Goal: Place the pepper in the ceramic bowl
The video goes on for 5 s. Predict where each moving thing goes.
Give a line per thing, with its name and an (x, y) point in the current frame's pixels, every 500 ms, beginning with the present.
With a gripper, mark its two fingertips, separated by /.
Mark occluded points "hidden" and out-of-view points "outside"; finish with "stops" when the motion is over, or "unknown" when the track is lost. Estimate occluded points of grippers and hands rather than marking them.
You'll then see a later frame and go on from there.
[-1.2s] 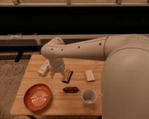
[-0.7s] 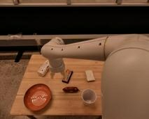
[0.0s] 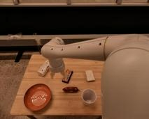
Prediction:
dark red pepper: (71, 90) (71, 90) (71, 90) (71, 90) (71, 90) (71, 90) (71, 90) (71, 90) (71, 90) (68, 90) (63, 90)
robot's right gripper: (52, 79)/(67, 77) (52, 79)/(67, 77) (52, 79)/(67, 77) (53, 80)/(66, 75) (61, 85)/(70, 75) (64, 89)/(72, 79) (68, 93)/(76, 83) (68, 95)/(77, 86) (68, 95)/(75, 87) (70, 92)/(72, 90) (64, 91)/(65, 90)

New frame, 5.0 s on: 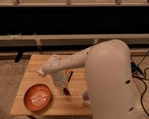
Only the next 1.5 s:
dark red pepper: (63, 90) (49, 91) (44, 91) (39, 91)
robot's right gripper: (64, 91)/(65, 90) (51, 93)/(51, 92) (38, 97)/(46, 88) (33, 101)/(45, 87)

